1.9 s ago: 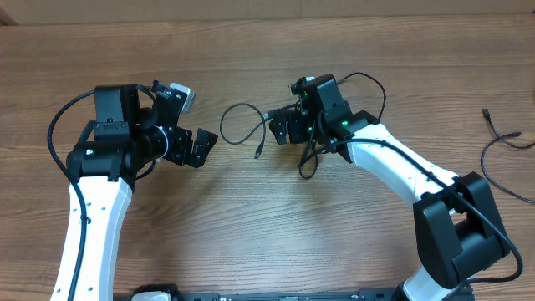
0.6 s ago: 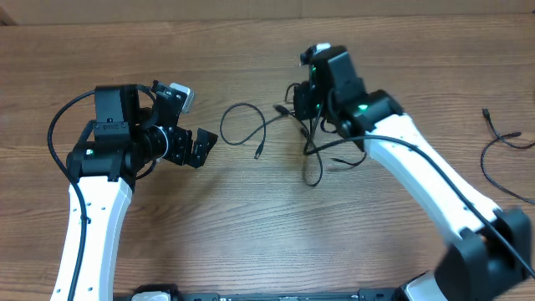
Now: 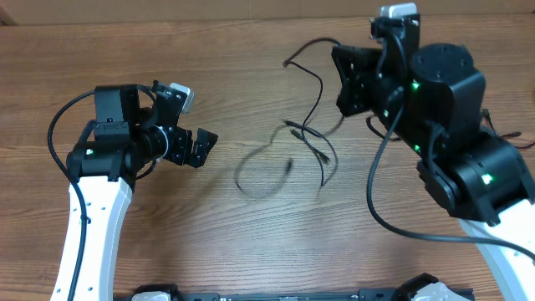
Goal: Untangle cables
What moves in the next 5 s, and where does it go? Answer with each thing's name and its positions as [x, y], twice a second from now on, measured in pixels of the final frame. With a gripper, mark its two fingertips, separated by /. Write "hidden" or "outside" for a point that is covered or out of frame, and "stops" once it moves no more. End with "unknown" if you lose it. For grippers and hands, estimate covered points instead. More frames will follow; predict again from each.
black cable with silver USB plug: [316, 105] [320, 128] [308, 137] [317, 159] [332, 160] [399, 125] [467, 91] [491, 79] [475, 68] [461, 76] [474, 74]
thin black cable: [287, 163] [287, 173] [286, 178] [283, 184] [283, 209] stops
robot's right gripper: [338, 55]/[338, 55] [343, 120]/[343, 120] [312, 120]/[312, 120] [330, 130]/[330, 130] [333, 121]/[333, 121] [417, 27]/[417, 27] outside outside [490, 33]/[508, 43] [464, 23]/[500, 42] [394, 55]/[426, 70]

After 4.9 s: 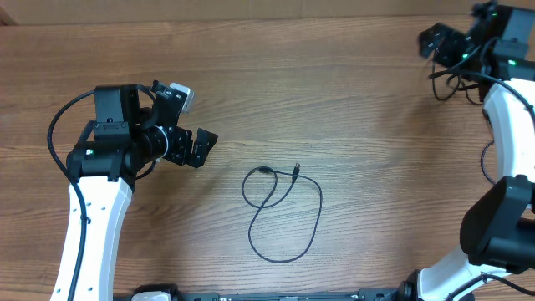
robot's right gripper: [417, 40]/[451, 55] [348, 93]/[380, 104] [306, 145]/[339, 144] [275, 182]/[305, 170] [262, 194]/[289, 176] [261, 186]/[286, 162] [264, 196]/[286, 172] [265, 190]/[281, 173] [269, 187]/[279, 177] [277, 186]/[277, 186] [285, 182]/[285, 182]

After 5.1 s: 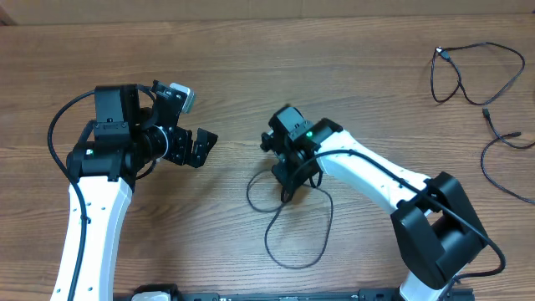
thin black cable: [290, 213] [296, 163] [321, 121] [352, 100] [399, 96] [455, 107] [505, 154] [525, 193] [525, 199] [526, 204] [526, 218]
robot's right gripper: [287, 177]/[287, 177] [293, 126]/[293, 126] [325, 90]/[325, 90] [368, 65]/[368, 65] [419, 64]/[419, 64] [502, 76]/[502, 76] outside outside outside outside outside

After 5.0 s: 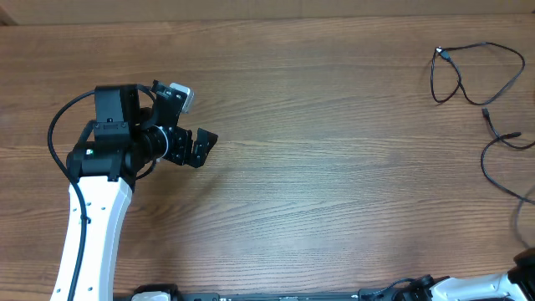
robot's left gripper: [178, 122]/[216, 137] [178, 122]/[216, 137] [178, 122]/[216, 137] [178, 122]/[216, 137] [178, 122]/[216, 137] [178, 122]/[216, 137] [178, 122]/[216, 137] [179, 137]/[216, 151] [177, 152]/[216, 167] [181, 167]/[219, 177] [168, 157]/[211, 171]
robot's right gripper: outside outside [488, 91]/[509, 122] [371, 90]/[406, 101] [337, 97]/[374, 102] stops

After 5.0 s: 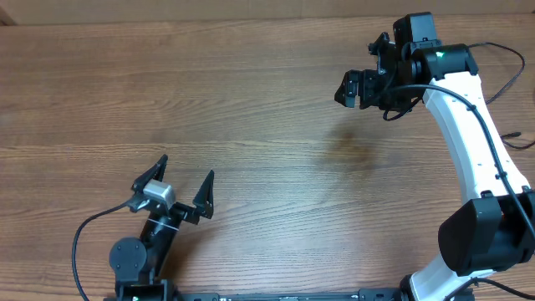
robot's left gripper: [168, 157]/[211, 171] [152, 171]/[195, 174] [151, 173]/[196, 178] stops
robot's right gripper: [338, 97]/[375, 102] [338, 97]/[375, 101] [338, 97]/[375, 101] [338, 97]/[375, 102] [338, 97]/[375, 101] [338, 97]/[375, 101] [338, 99]/[375, 104] [345, 91]/[384, 94] [344, 105]/[382, 104] [341, 131]/[376, 124] [343, 157]/[377, 146]

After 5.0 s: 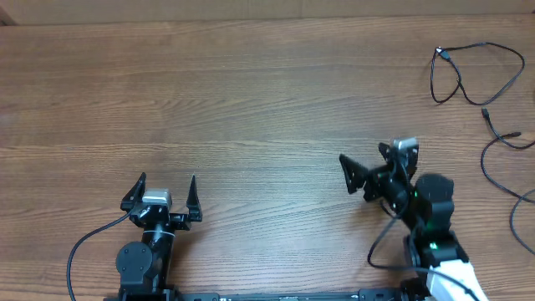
robot's right gripper: [343, 157]/[377, 146] [344, 176]/[378, 162] [351, 178]/[387, 167] [364, 176]/[404, 165] [369, 173]/[410, 165] [370, 174]/[415, 164] stops

